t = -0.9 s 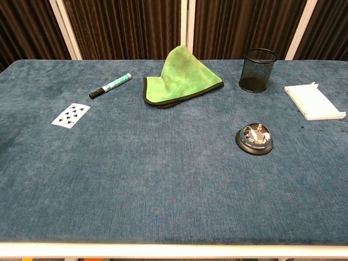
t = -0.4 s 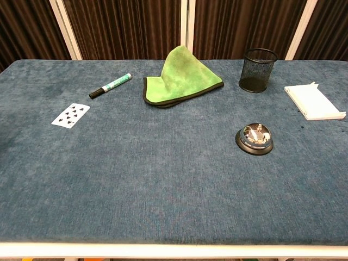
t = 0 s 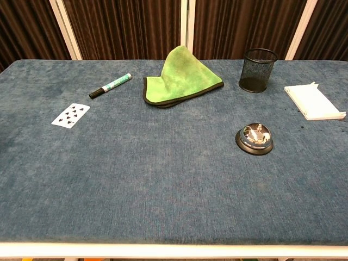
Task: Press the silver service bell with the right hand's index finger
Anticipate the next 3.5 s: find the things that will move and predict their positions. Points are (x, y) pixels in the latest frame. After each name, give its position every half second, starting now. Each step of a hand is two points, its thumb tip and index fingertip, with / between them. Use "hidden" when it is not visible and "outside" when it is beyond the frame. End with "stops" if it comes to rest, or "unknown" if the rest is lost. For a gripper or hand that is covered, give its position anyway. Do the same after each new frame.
right robot hand: outside (314, 135)/(279, 114) (301, 142)/(269, 122) (293, 140)/(262, 121) (293, 146)/(261, 126) (291, 145)/(259, 123) (316, 109)/(283, 85) outside

